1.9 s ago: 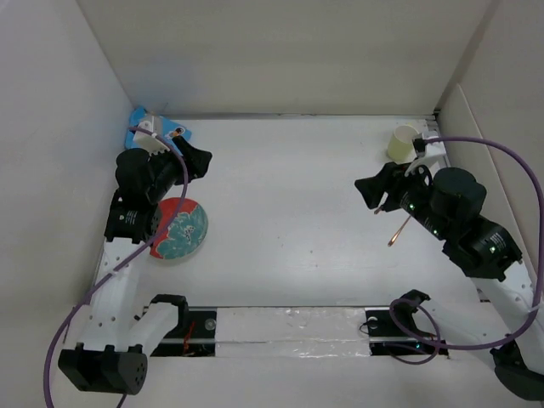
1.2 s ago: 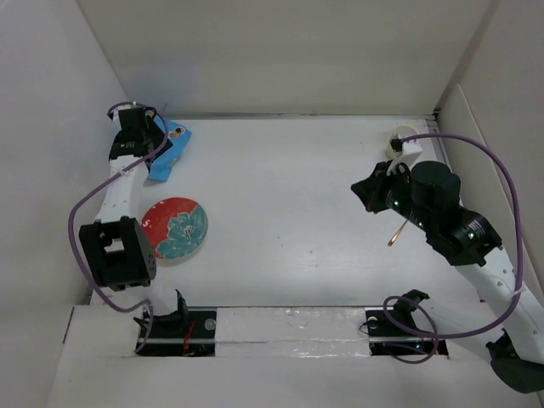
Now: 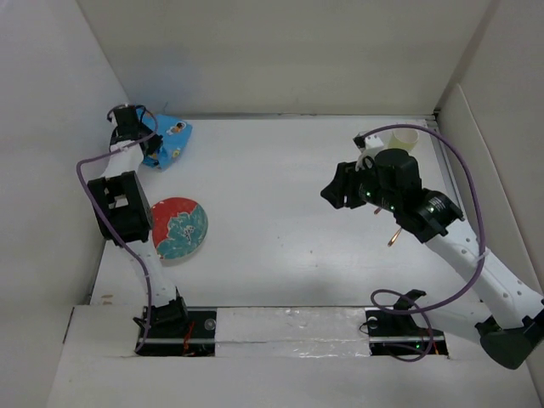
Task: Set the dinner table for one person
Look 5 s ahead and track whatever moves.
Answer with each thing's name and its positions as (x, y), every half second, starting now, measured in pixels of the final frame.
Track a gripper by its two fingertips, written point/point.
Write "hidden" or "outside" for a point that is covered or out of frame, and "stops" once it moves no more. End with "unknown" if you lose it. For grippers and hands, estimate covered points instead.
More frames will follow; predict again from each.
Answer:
blue patterned placemat: (165, 139) (237, 131) (287, 163) (299, 179) (303, 185) (303, 185) (303, 185) (303, 185) (303, 182) (302, 180) (300, 177)
robot's left gripper: (160, 143)/(162, 141) (222, 57)/(225, 56) (276, 135)/(278, 135) (317, 125)/(337, 125) (263, 164)/(270, 163) (289, 243)/(305, 245) (295, 232)/(306, 234) (288, 234)/(301, 237) (283, 228)/(285, 229) (270, 210)/(273, 211) (257, 202)/(259, 203)
robot's right gripper: (320, 192)/(333, 189) (309, 169)/(335, 163) (337, 191)/(337, 191) (330, 200)/(339, 200) (327, 208)/(341, 209) (328, 184)/(328, 184) (343, 179)/(344, 179) (340, 182)/(344, 182) (325, 184)/(339, 185) (307, 194)/(322, 191) (325, 193)/(325, 193)

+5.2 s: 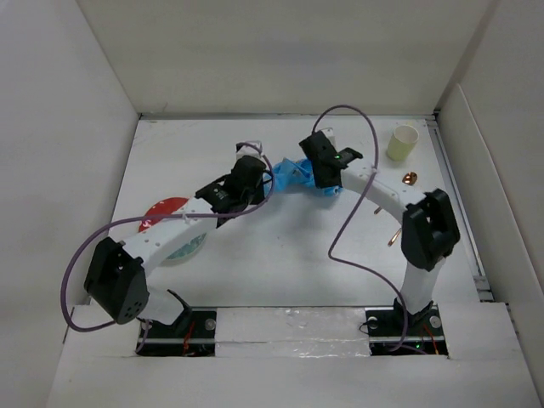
blue patterned placemat: (299, 175) (300, 170) (292, 169) (283, 160) (280, 159) (280, 159) (289, 162) (290, 167) (289, 171) (287, 172) (292, 171)
robot's left gripper: (257, 190)/(260, 190) (172, 97)/(175, 96) (195, 117)/(197, 116) (209, 165)/(210, 164) (207, 160)/(209, 158) (205, 159)/(207, 157) (206, 161)/(209, 158) (211, 185)/(220, 182) (220, 218)/(230, 213) (219, 221)/(231, 212) (222, 208)/(225, 207)
robot's right gripper: (329, 181)/(329, 181) (407, 123)/(407, 123) (362, 121)/(362, 121) (353, 130)/(358, 131) (337, 201)/(348, 203) (328, 199)/(336, 200) (350, 191)/(350, 191) (365, 189)/(365, 189) (363, 186)/(363, 186) (354, 191)/(354, 191) (369, 185)/(369, 185)

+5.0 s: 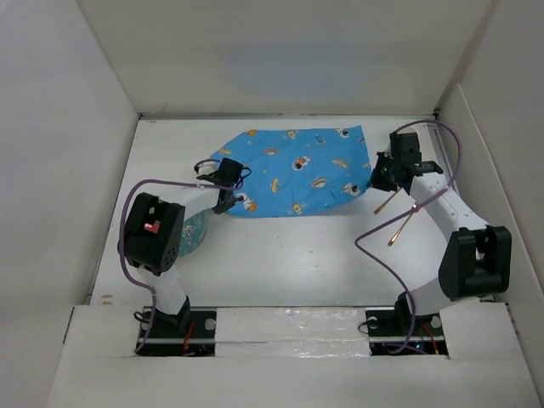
blue patterned placemat: (292, 172) (297, 160) (301, 148) (279, 126) (287, 144) (287, 177) (287, 185) stops
robot's left gripper: (222, 209)/(225, 207) (220, 191)/(222, 190) (206, 93)/(209, 92) (194, 87)/(197, 86) (211, 174)/(214, 172) (219, 213)/(221, 212) (210, 223)/(214, 221) (214, 194)/(219, 192) (211, 157)/(214, 156) (201, 159)/(209, 156) (185, 183)/(196, 179)
robot's right gripper: (368, 185)/(368, 185) (374, 169)/(374, 169) (395, 95)/(395, 95) (376, 79)/(376, 79) (367, 173)/(367, 173) (369, 201)/(369, 201) (372, 215)/(372, 215) (378, 181)/(378, 181) (360, 153)/(360, 153) (226, 228)/(237, 227) (192, 246)/(205, 249)

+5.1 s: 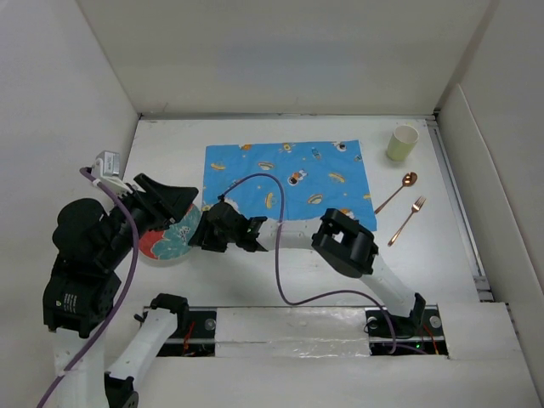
red and teal plate: (168, 230) (162, 233) (220, 175) (267, 165) (281, 184) (282, 191) stops
pale green mug: (402, 143) (402, 143) (402, 143) (402, 143) (402, 143) (402, 143) (402, 143) (397, 143) (381, 137) (356, 135) (347, 141)
robot's left gripper: (186, 190)/(198, 186) (183, 195)/(196, 191) (169, 175)/(179, 171) (201, 157)/(210, 154) (203, 154)/(214, 151) (206, 162)/(215, 159) (214, 175)/(222, 174) stops
robot's right gripper: (190, 243)/(202, 246) (185, 238)/(185, 238) (231, 188)/(232, 188) (300, 179)/(300, 179) (303, 190)/(304, 190) (308, 187)/(319, 193) (398, 135)/(407, 142) (407, 142)/(415, 148) (409, 142)/(409, 142) (361, 127)/(361, 127) (362, 140)/(363, 141)

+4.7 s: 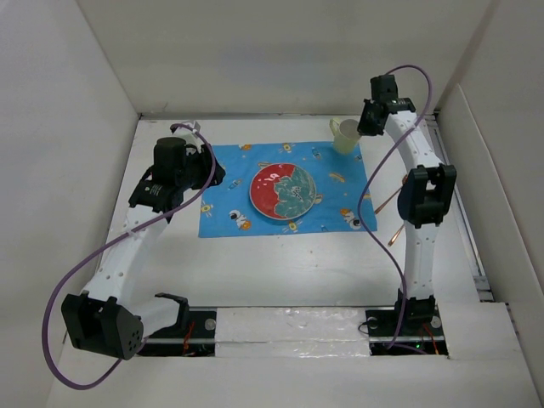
copper spoon: (396, 193) (396, 193) (396, 193) (396, 193) (395, 194) (374, 164) (333, 171) (329, 184) stops
robot's left gripper: (211, 173)/(224, 171) (211, 173)/(224, 171) (221, 173)/(224, 172) (220, 174)/(230, 173) (219, 174)/(229, 173) (218, 174)/(228, 173) (217, 174)/(227, 173) (213, 178)/(223, 176) (214, 178)/(222, 177) (220, 192)/(226, 192) (221, 192)/(228, 192)
robot's right gripper: (361, 133)/(361, 133) (355, 137)/(368, 141) (410, 163)/(411, 165) (394, 189)/(400, 193) (397, 190)/(397, 190) (398, 150)/(398, 150) (333, 171)/(333, 171) (329, 181)/(329, 181) (332, 172)/(334, 172) (412, 214)/(419, 220) (407, 217)/(411, 219)

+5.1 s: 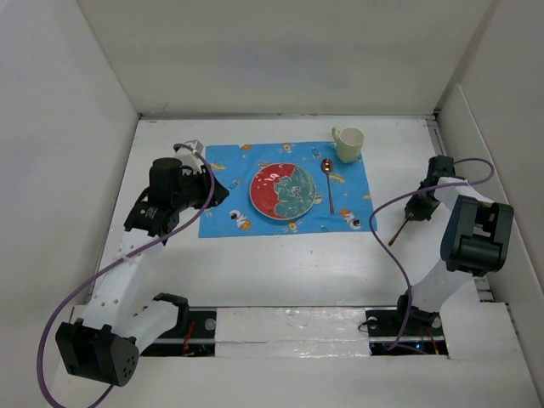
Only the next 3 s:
copper fork: (407, 221) (347, 194) (281, 165) (246, 181) (230, 193) stops
robot's left gripper: (221, 192)/(228, 191) (221, 191)/(228, 190) (216, 171)/(225, 170) (207, 187)/(217, 185) (208, 194)/(218, 192) (200, 187)/(215, 184) (181, 147)/(203, 140)
robot's right gripper: (408, 217)/(410, 218) (404, 198)/(404, 198) (285, 155)/(285, 155) (229, 182)/(229, 182) (230, 188)/(230, 188) (222, 175)/(237, 179) (398, 116)/(421, 129)

